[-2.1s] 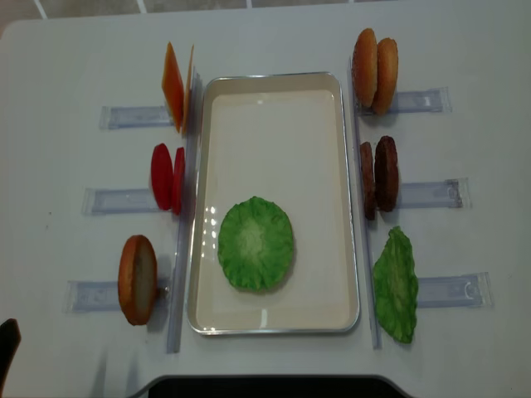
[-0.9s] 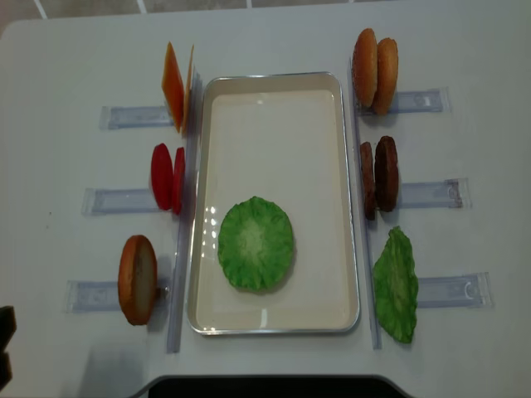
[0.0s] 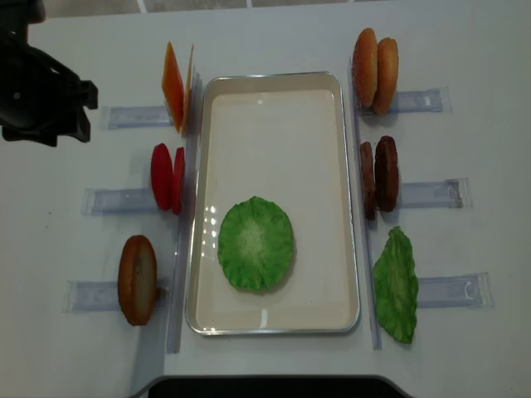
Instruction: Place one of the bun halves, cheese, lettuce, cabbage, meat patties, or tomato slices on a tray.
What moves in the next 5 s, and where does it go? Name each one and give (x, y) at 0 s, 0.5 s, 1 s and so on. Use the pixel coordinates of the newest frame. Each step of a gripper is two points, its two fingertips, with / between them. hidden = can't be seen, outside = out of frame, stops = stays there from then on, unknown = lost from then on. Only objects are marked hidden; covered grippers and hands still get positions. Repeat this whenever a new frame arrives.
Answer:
red tomato slice: (178, 181) (178, 181) (178, 181) (178, 181) (178, 181) (178, 181) (183, 169) (186, 159) (164, 187) (185, 212) (258, 196)
black robot gripper: (86, 139)/(53, 144) (135, 153)/(102, 155) (184, 166)/(151, 167) (198, 180)/(164, 178) (199, 185)/(169, 183) (186, 183)/(177, 183) (188, 169)/(181, 169) (187, 155)/(180, 156) (164, 182)/(157, 184) (184, 207)/(178, 210) (255, 189)/(250, 193)

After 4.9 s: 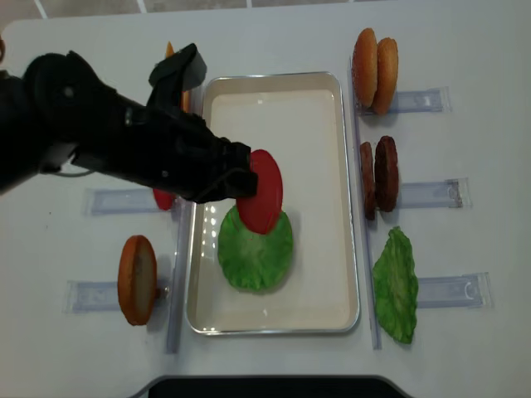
red tomato slice: (259, 192) (252, 216) (256, 232) (258, 244) (258, 248) (256, 250) stops
black robot gripper: (256, 184)/(251, 188) (246, 213)/(242, 216) (250, 227)/(246, 231) (253, 238)/(250, 242) (257, 238)/(248, 247) (260, 235)/(239, 252) (247, 224)/(223, 240) (222, 189)/(195, 198) (176, 177)/(152, 191) (124, 170)/(105, 194) (72, 163)/(58, 197)

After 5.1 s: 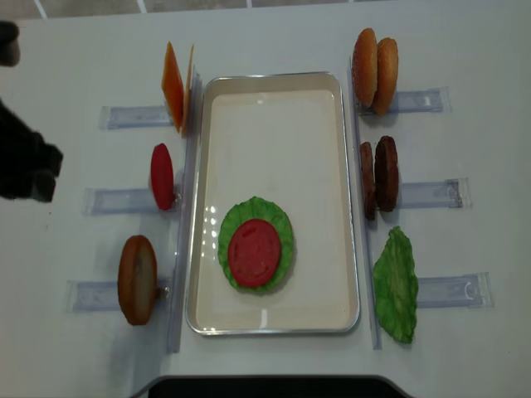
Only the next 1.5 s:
black robot gripper: (60, 162)/(46, 197) (24, 283)/(19, 326) (12, 312)/(8, 383) (3, 318)/(0, 396)

